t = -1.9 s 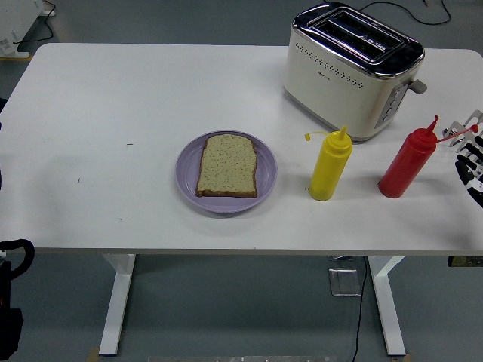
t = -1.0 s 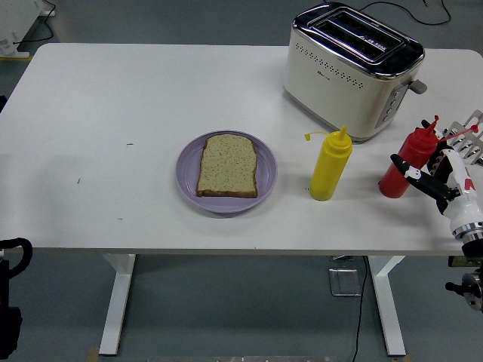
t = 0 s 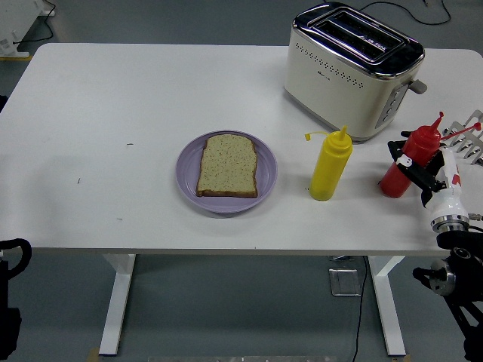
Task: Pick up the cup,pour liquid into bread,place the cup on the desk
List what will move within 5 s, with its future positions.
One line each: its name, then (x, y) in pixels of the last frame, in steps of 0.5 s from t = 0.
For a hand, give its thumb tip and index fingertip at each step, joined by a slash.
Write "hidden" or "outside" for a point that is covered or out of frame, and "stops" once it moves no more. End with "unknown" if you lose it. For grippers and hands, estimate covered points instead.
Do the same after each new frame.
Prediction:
red squeeze bottle: (411, 161) (418, 163) (425, 158) (437, 123) (406, 63) (352, 48) (336, 43) (329, 54) (314, 72) (336, 9) (415, 21)
right robot hand: (390, 143)/(402, 134) (392, 141)/(404, 143) (399, 134)/(411, 138) (407, 100)/(422, 103) (367, 61)/(382, 51) (314, 69)/(322, 38) (298, 73)/(300, 30) (297, 83)/(297, 42) (287, 106)/(281, 66) (291, 39)/(296, 2) (374, 13)/(390, 0)

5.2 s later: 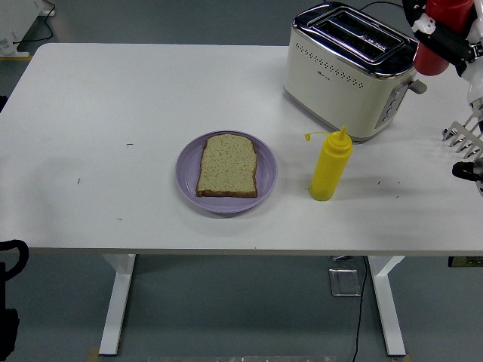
red squeeze bottle: (446, 26) (458, 90) (440, 122) (419, 143) (411, 152) (408, 158) (405, 157) (405, 160) stops
right robot hand: (408, 2)/(427, 0) (441, 57)/(455, 64) (422, 92)/(434, 100) (400, 116)/(410, 122) (393, 124)/(403, 131) (389, 130)/(398, 137) (386, 130)/(395, 135) (386, 134)/(395, 136) (387, 137)/(391, 132) (383, 147)/(402, 126) (379, 156)/(420, 132)

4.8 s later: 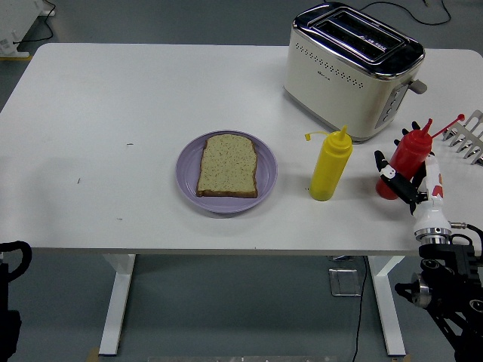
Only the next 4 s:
right robot hand: (378, 152)/(414, 124) (381, 160)/(428, 144) (402, 167)/(446, 144) outside outside outside outside outside outside

